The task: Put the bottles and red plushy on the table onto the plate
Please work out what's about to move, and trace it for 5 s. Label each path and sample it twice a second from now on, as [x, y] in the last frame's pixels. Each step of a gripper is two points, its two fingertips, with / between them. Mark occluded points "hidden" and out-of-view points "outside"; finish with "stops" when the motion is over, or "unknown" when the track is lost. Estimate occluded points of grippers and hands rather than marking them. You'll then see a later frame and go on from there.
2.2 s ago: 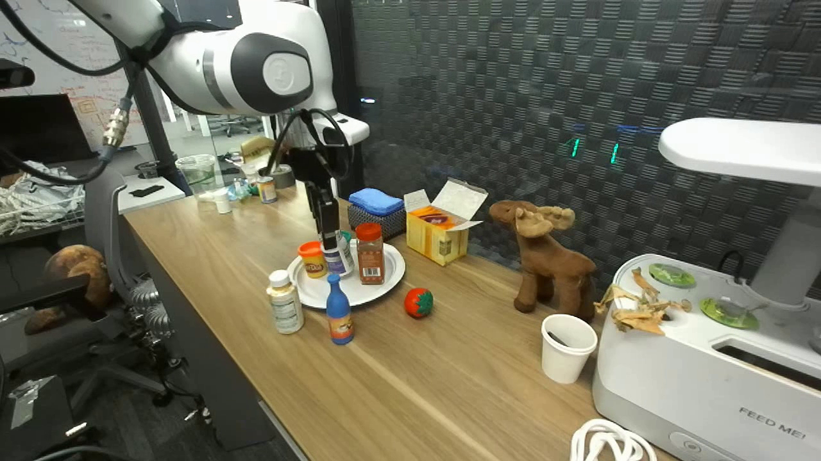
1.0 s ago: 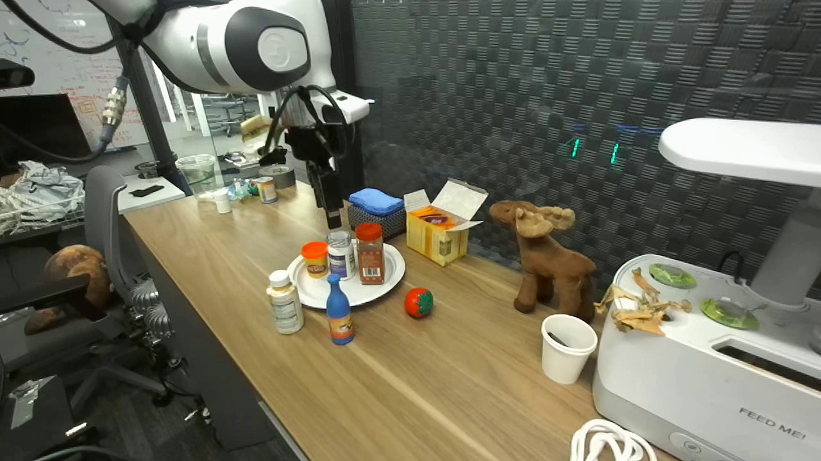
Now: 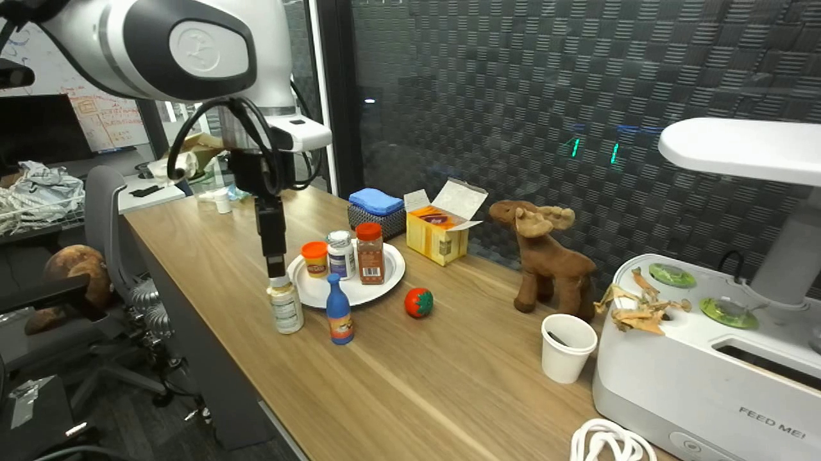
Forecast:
cream bottle with white cap: [285, 302] [285, 302] [283, 298] [283, 289] [295, 260] [321, 255] [331, 255] [324, 257] [308, 261] [307, 262] [315, 261]
gripper: [278, 274]/[273, 248] [277, 286]/[273, 260] [286, 288]/[284, 276] [282, 276]/[281, 266] [294, 246]/[292, 237] [323, 242]/[320, 234] [334, 244]/[331, 236] [328, 246]/[324, 238] [313, 249]/[309, 241] [311, 250]/[306, 242] [319, 246]/[314, 239]

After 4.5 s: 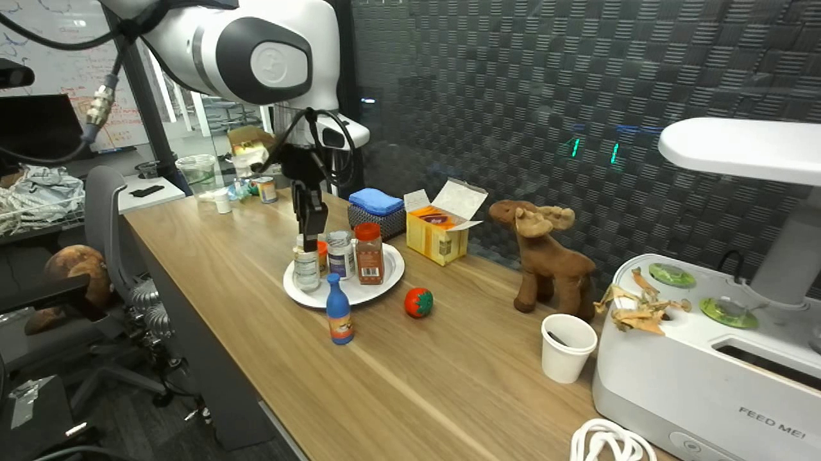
red strawberry plushy: [418, 302] [418, 302] [418, 302] [418, 302] [418, 302] [418, 302] [418, 302] [418, 302] [418, 303] [414, 296] [408, 285]
gripper: [311, 250]/[307, 242] [320, 246]/[315, 239] [320, 250]/[311, 240] [329, 232]/[309, 214] [376, 234]/[357, 210] [395, 256]/[378, 228] [402, 261]/[386, 231] [436, 302]/[423, 267] [426, 326]/[417, 289] [422, 320]/[419, 290] [425, 312]/[423, 291]

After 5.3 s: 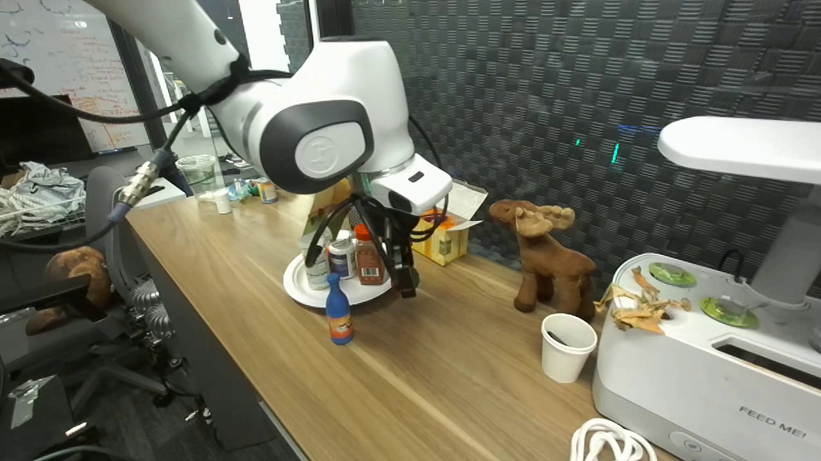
red strawberry plushy: [404, 278] [374, 282] [355, 284] stops
gripper: [410, 296]/[408, 275] [364, 301]/[362, 282] [362, 296]/[357, 273] [367, 292]/[360, 256] [392, 279]/[383, 242] [362, 275]/[360, 245] [326, 262]/[328, 236] [338, 283]/[340, 253] [340, 297]/[343, 264] [341, 292]/[342, 279] [338, 285]/[339, 278]

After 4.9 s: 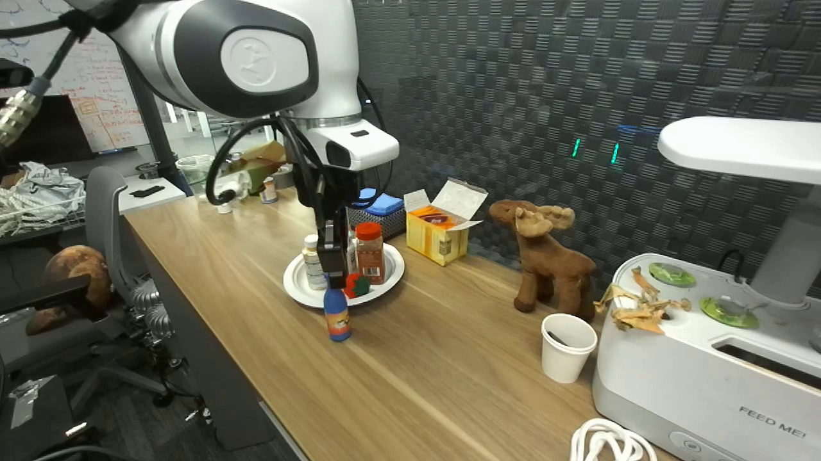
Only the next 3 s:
blue toy bottle: [336, 307] [328, 284] [321, 265] [327, 270] stops
gripper: [339, 287]/[340, 280] [329, 254]/[328, 248] [322, 243]/[321, 238] [327, 249]/[327, 244] [331, 248]/[330, 243] [329, 250]/[326, 233] [311, 239]/[309, 215]

